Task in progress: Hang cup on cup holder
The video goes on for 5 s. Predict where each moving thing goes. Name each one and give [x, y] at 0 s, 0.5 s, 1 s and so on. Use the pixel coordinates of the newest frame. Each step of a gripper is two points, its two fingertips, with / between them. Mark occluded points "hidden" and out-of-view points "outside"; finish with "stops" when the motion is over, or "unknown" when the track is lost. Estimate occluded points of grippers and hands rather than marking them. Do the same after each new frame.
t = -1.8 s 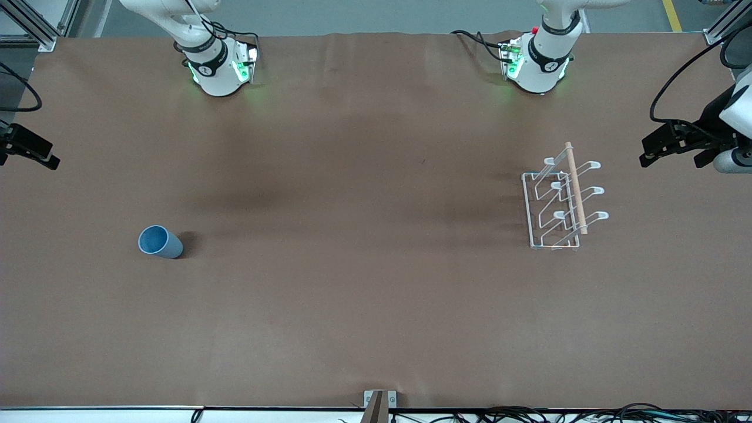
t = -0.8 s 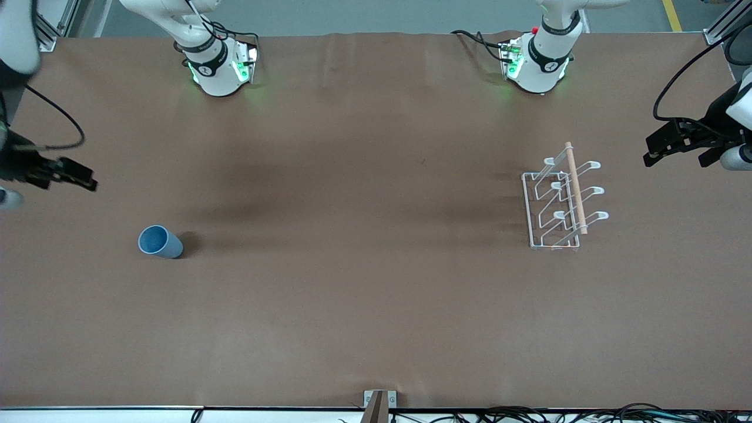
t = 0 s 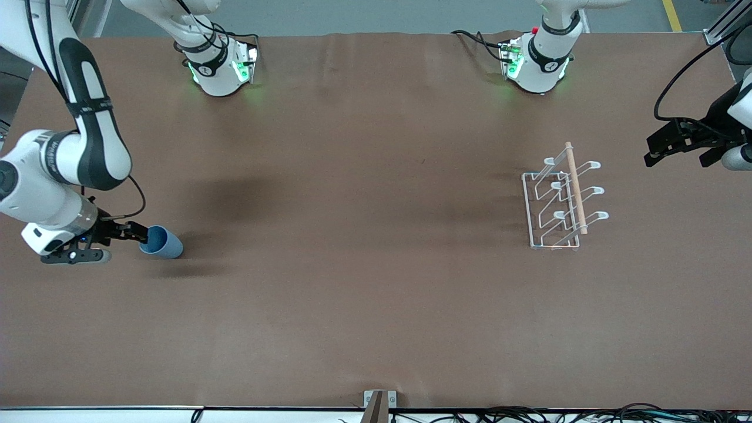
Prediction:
blue cup: [160, 242] [160, 242] [160, 242] [169, 231] [178, 220] [242, 198] [323, 172] [393, 148] [399, 143] [399, 143] [412, 147]
robot's left gripper: [649, 163]/[700, 163] [646, 163]/[697, 164] [644, 163]/[694, 164] [640, 163]/[690, 164] [618, 160]/[669, 164] [602, 149]/[651, 172] [519, 130]/[553, 165] [436, 103]/[454, 143] [416, 116]/[433, 157] [395, 117]/[410, 157] [391, 128]/[403, 159]
robot's right gripper: [109, 242]/[143, 240] [126, 245]/[158, 243] [145, 246]/[153, 245] [134, 249]/[136, 249] [137, 231]/[138, 231] [263, 186]/[265, 185] [339, 159]/[340, 159] [386, 144]/[387, 144] stops

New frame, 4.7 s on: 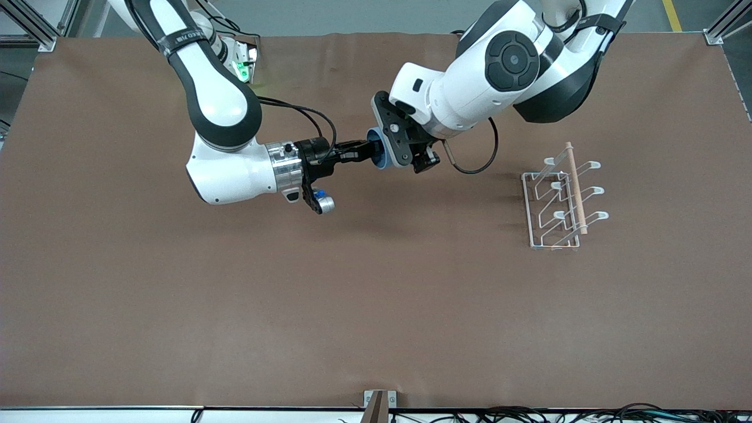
blue cup: [398, 145] [422, 148] [445, 152] [469, 155] [527, 166] [559, 183] [568, 202] [562, 211] [559, 212] [552, 217] hidden
robot's left gripper: [391, 123]/[405, 160] [391, 128]/[403, 159] [413, 133]/[425, 162] [471, 144]/[481, 172] [535, 154]/[541, 182] [581, 171]/[584, 199] [585, 192]/[585, 220] [580, 199]/[580, 225] [579, 199]/[580, 226] [580, 195]/[589, 228] [584, 209]/[610, 237]
robot's right gripper: [389, 141]/[390, 141] [389, 140]/[391, 141] [342, 160]/[360, 164] [238, 196]/[269, 203] [111, 224]/[150, 229] [20, 182]/[66, 186] [14, 173]/[61, 176] [22, 166]/[71, 170] [14, 168]/[62, 172] stops

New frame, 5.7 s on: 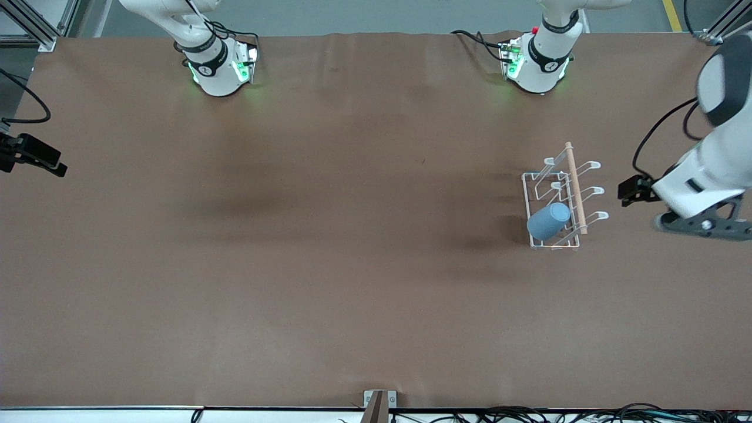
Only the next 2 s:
robot's left gripper: [626, 202]/[676, 208] [637, 152]/[687, 155] [651, 142]/[706, 146] [657, 133]/[710, 134] [654, 137]/[707, 138]

